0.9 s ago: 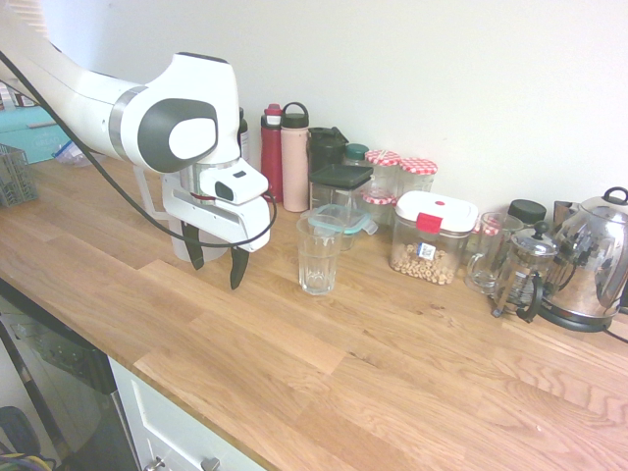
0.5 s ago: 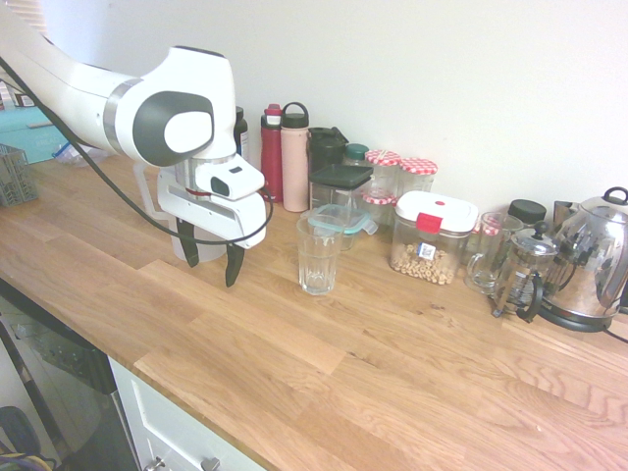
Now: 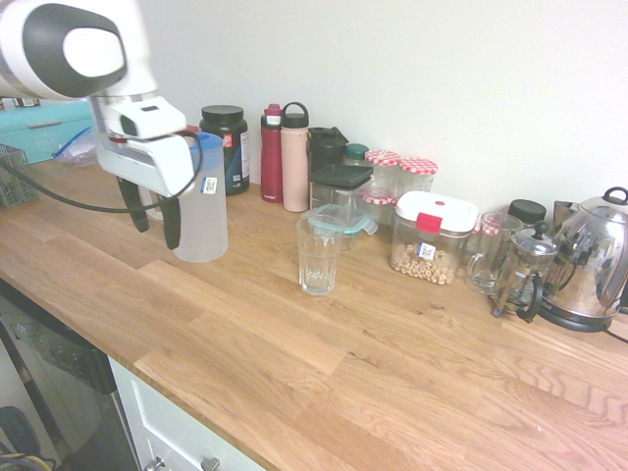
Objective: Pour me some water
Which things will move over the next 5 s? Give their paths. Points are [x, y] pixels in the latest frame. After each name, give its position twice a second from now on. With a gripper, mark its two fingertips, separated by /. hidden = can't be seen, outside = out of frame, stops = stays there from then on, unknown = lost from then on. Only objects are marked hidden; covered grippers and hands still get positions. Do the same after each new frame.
translucent pitcher with blue lid: [192, 196] [192, 196] [192, 196] [192, 196] [192, 196] [192, 195] [181, 196] [167, 203] [168, 230] [221, 269] [317, 276]
gripper: [165, 237]/[137, 223] [128, 191]/[103, 181] [166, 186]/[142, 177] [166, 182]/[144, 172] [162, 177]/[148, 171] [161, 176]/[156, 173] [158, 175]/[156, 174] [135, 172]/[132, 171] [163, 197]/[157, 196] [243, 243]/[236, 243] [361, 238]/[355, 239]

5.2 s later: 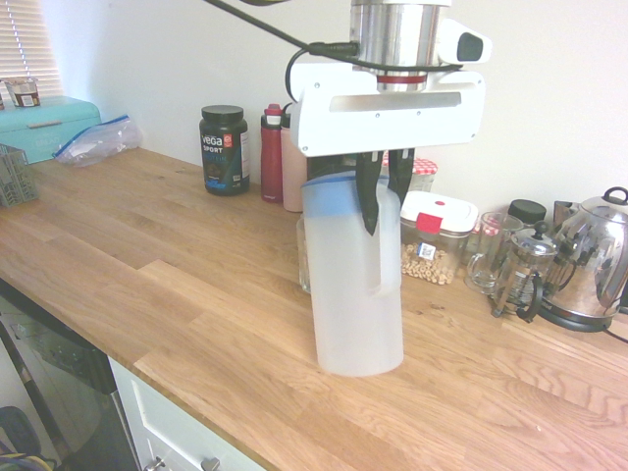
translucent pitcher with blue lid: [354, 273] [367, 253] [378, 230] [373, 241] [365, 240] [368, 210] [341, 218] [277, 202] [214, 187] [156, 173] [165, 180]
gripper: [383, 223]/[377, 223] [389, 186]/[384, 188] [389, 153]/[384, 155] [374, 172]/[370, 174] [370, 170]/[366, 172] [392, 144]/[387, 146] [360, 173]/[354, 174] [292, 200]/[286, 200] [187, 176]/[182, 176] [128, 158]/[125, 157] [160, 167]/[158, 166]

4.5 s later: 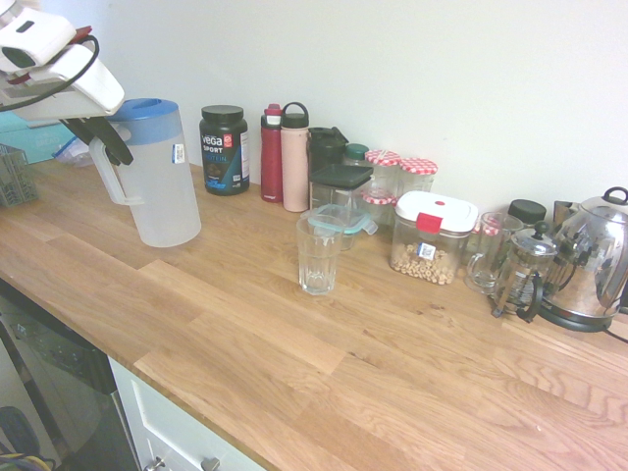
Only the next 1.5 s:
translucent pitcher with blue lid: [155, 173] [165, 180] [174, 187] [184, 193]
gripper: [127, 158]/[123, 158] [161, 167]/[158, 167] [146, 175]/[144, 174] [154, 178]/[152, 178]

